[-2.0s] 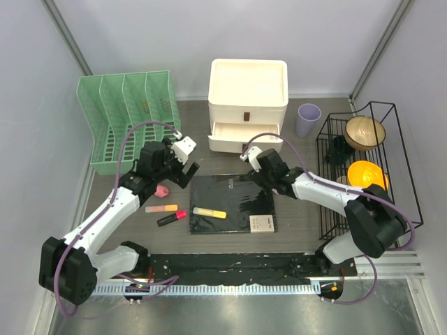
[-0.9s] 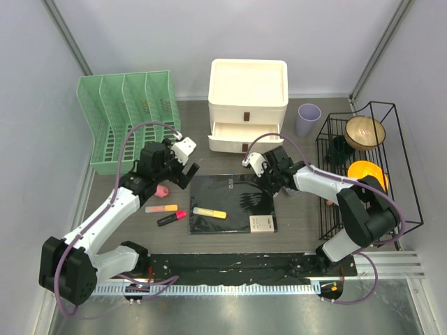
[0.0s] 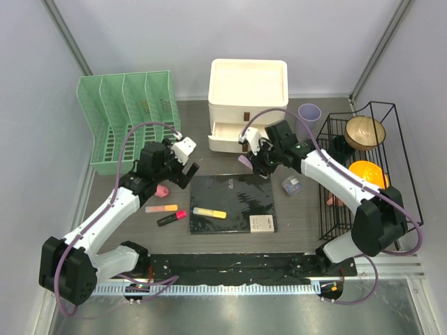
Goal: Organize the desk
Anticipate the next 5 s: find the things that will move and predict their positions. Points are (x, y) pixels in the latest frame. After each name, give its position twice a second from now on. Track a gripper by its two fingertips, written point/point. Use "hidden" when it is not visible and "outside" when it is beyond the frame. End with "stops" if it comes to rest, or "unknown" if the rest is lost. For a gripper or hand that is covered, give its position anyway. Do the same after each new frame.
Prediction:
purple highlighter: (253, 167) hidden hidden hidden hidden hidden (245, 137) (245, 137) (245, 137) (245, 137) hidden
yellow highlighter: (210, 213) (210, 213) (210, 213) (210, 213) (210, 213) (210, 213) (210, 213) (210, 211) (217, 186) (226, 154) hidden
robot's left gripper: (174, 157)/(193, 173) (174, 157)/(192, 173) (173, 156)/(192, 173) (173, 156)/(191, 173) (183, 166)/(197, 186) (199, 191)/(205, 213) (201, 202)/(205, 222) (204, 206)/(206, 215) (208, 198)/(209, 202) (219, 150)/(220, 155) (228, 131)/(229, 137)
robot's right gripper: (255, 171)/(257, 166) (250, 138)/(253, 133) (252, 135)/(254, 130) (254, 136)/(256, 129) (252, 136)/(256, 124) (250, 140)/(260, 121) (253, 155)/(265, 136) (257, 162)/(270, 142) (265, 172)/(279, 154) (269, 179)/(283, 162) (270, 179)/(284, 163)

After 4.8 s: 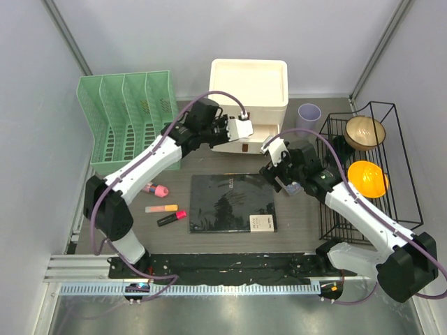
orange highlighter: (161, 208) (161, 208) (161, 208) (161, 208) (161, 208) (161, 208) (161, 208) (162, 206) (166, 198) (189, 163) (218, 133)
robot's left gripper: (227, 132)/(228, 137) (229, 126)/(230, 131) (228, 120)/(230, 136) (209, 115)/(218, 140) (172, 172)/(181, 196) (153, 192)/(162, 214) (149, 196)/(156, 216) (153, 203)/(156, 212) (156, 204)/(157, 209) (174, 161)/(176, 167) (210, 120)/(212, 125)

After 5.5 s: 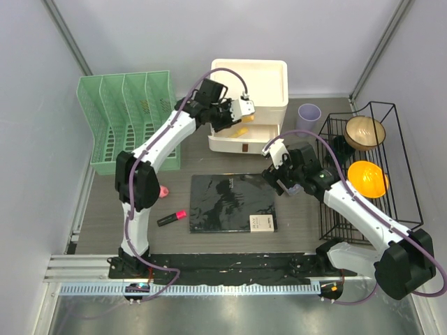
orange highlighter: (239, 121) (242, 131) (242, 135) stops
black highlighter with pink cap: (172, 218) (172, 218) (172, 218) (172, 218) (171, 217) (170, 214) (177, 191) (204, 144) (227, 128) (234, 135) hidden
robot's left gripper: (230, 121)/(231, 127) (229, 125)/(232, 136) (222, 114)/(227, 130) (185, 170)/(192, 190) (176, 200)/(183, 220) (177, 206)/(181, 220) (183, 199)/(183, 202) (215, 140)/(216, 144) (240, 119)/(241, 123) (245, 124)/(246, 134) (242, 120)/(244, 137)

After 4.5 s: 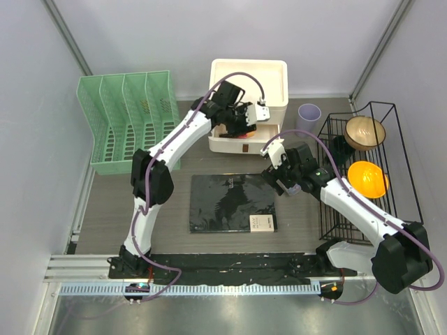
black highlighter with pink cap: (234, 135) hidden hidden (224, 128) (224, 128) (224, 124) hidden hidden hidden hidden hidden
cream middle drawer: (245, 137) (245, 137) (245, 137) (246, 137) (246, 137) (248, 131) (248, 125) (247, 121) stops
robot's left gripper: (244, 124)/(246, 135) (241, 120)/(244, 137) (216, 131)/(222, 150) (176, 144)/(189, 161) (162, 149)/(178, 165) (162, 151)/(178, 166) (162, 151)/(178, 166) (163, 153)/(179, 168) (164, 155)/(180, 170) (167, 157)/(182, 171) (168, 157)/(183, 171)
robot's right gripper: (273, 184)/(288, 168) (276, 183)/(291, 167) (271, 173)/(289, 161) (255, 152)/(275, 144) (241, 156)/(260, 149) (234, 144)/(254, 139) (230, 133)/(251, 130) (229, 128)/(249, 124) (229, 128)/(248, 124) (230, 136)/(249, 132) (234, 142)/(253, 138)

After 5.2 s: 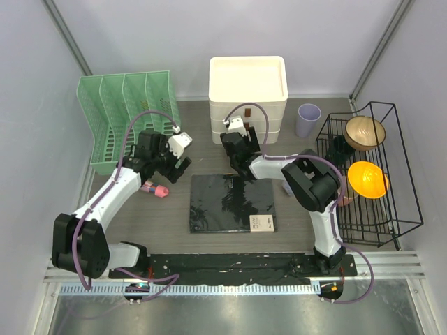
pink-capped tube of pens: (152, 188) (152, 188) (152, 188) (152, 188) (152, 188) (152, 188) (152, 188) (152, 188) (152, 188) (152, 189) (163, 175)
cream bottom drawer: (246, 133) (246, 133) (246, 133) (246, 133) (246, 137) (245, 145) (245, 148) stops
robot's left gripper: (168, 158)/(183, 173) (168, 159)/(183, 173) (168, 159)/(183, 173) (168, 159)/(183, 174) (169, 159)/(183, 174) (169, 161)/(182, 177) (160, 171)/(170, 189) (150, 177)/(158, 196) (148, 180)/(154, 198) (150, 185)/(153, 197) (161, 173)/(164, 180)
robot's right gripper: (235, 142)/(253, 139) (240, 140)/(255, 137) (242, 139)/(252, 137) (247, 139)/(247, 139) (246, 144)/(246, 144) (246, 156)/(246, 156) (246, 162)/(246, 162) (244, 164)/(246, 163) (237, 172)/(252, 165) (237, 171)/(252, 163) (241, 156)/(257, 148)

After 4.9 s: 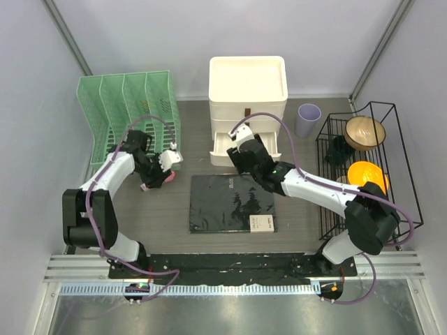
pink-capped tube of pens: (158, 181) (192, 148) (230, 129) (237, 138) (236, 146) stops
robot's left gripper: (158, 178)/(161, 186) (198, 140)/(202, 149) (231, 126)/(234, 134) (239, 138)/(241, 146) (237, 140)/(240, 151) (238, 136)/(242, 151) (230, 123)/(238, 141) (211, 140)/(220, 158) (197, 140)/(208, 157) (192, 143)/(203, 159) (186, 144)/(198, 160)
robot's right gripper: (240, 158)/(255, 150) (264, 141)/(281, 136) (271, 138)/(288, 134) (278, 144)/(295, 139) (278, 152)/(294, 146) (280, 162)/(296, 155) (286, 182)/(302, 171) (287, 192)/(301, 180) (284, 180)/(294, 172) (269, 142)/(280, 135) (260, 146)/(269, 139)

